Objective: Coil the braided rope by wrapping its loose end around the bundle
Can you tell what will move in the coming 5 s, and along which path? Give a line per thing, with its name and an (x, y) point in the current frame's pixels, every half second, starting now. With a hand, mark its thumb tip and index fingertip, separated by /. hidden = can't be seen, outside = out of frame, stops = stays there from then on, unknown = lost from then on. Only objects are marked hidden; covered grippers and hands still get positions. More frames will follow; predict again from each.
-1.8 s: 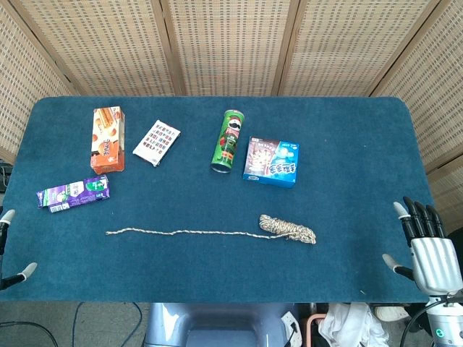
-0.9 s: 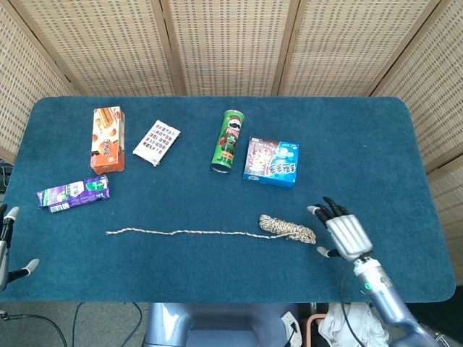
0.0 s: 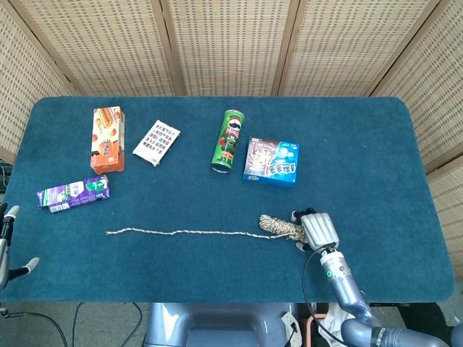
braided rope bundle: (269, 228) (265, 226) (251, 215) (246, 212) (245, 213) (245, 213) (245, 212) (243, 209) (227, 198) (211, 207) (207, 212)
left robot hand: (38, 258)/(18, 206) (41, 257)/(21, 205) (77, 244)/(72, 208) (111, 236)/(113, 214) (130, 232)/(132, 220) (135, 231)/(136, 223) (135, 231)/(137, 227) (128, 226)/(129, 222) (102, 213)/(103, 208) (126, 173)/(127, 168) (159, 125)/(160, 119)
right robot hand: (297, 244)/(292, 219) (289, 239)/(287, 220) (276, 227)/(274, 209) (270, 224)/(268, 205) (269, 225)/(268, 206) (268, 224)/(268, 205) (270, 223)/(268, 205) (268, 220)/(266, 202) (253, 207)/(250, 188) (239, 219)/(234, 201) (238, 228)/(229, 211)

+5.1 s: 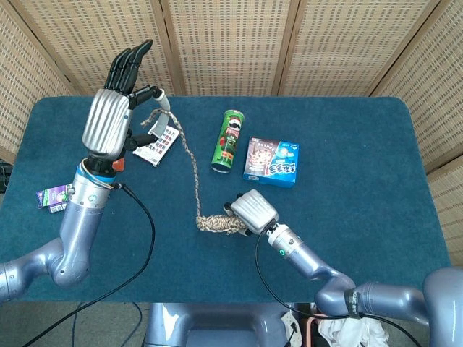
braided rope bundle: (207, 213) (205, 228) (204, 211) (206, 193) (212, 175) (213, 180) (207, 204) (201, 225) (193, 232) (186, 227) (186, 213)
left robot hand: (166, 115)/(167, 109) (138, 80)/(140, 74) (132, 114)/(133, 109) (132, 147)/(133, 142) (140, 176)/(141, 172) (167, 188)/(169, 183) (196, 172)/(197, 168) (191, 143)/(192, 139) (175, 134)/(175, 130) (166, 141)/(167, 137) (169, 152)/(169, 148)
right robot hand: (239, 230)/(229, 213) (234, 244)/(225, 226) (227, 231)/(224, 210) (224, 214)/(226, 193) (227, 193)/(233, 174) (227, 196)/(232, 178) (220, 219)/(220, 201) (216, 241)/(213, 223) (210, 250)/(207, 230) (203, 247)/(202, 225) (200, 235)/(202, 213)

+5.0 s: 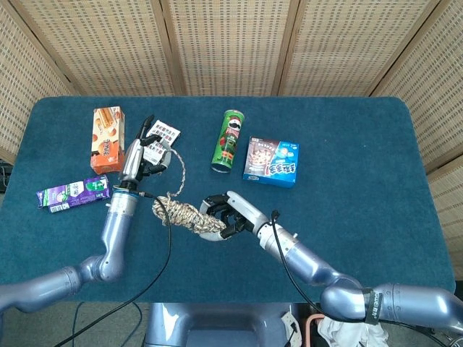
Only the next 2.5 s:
braided rope bundle: (186, 213) (188, 206) (191, 196) (190, 196) (195, 194) (207, 190)
left robot hand: (169, 152)/(169, 148) (170, 157)/(170, 153) (172, 165)/(172, 160) (166, 181)/(168, 142) (140, 179)/(127, 123) (59, 209)/(37, 155)
right robot hand: (200, 235)/(202, 213) (202, 228)/(204, 205) (201, 217)/(206, 195) (199, 218)/(204, 195) (205, 215)/(210, 193) (216, 209)/(221, 188)

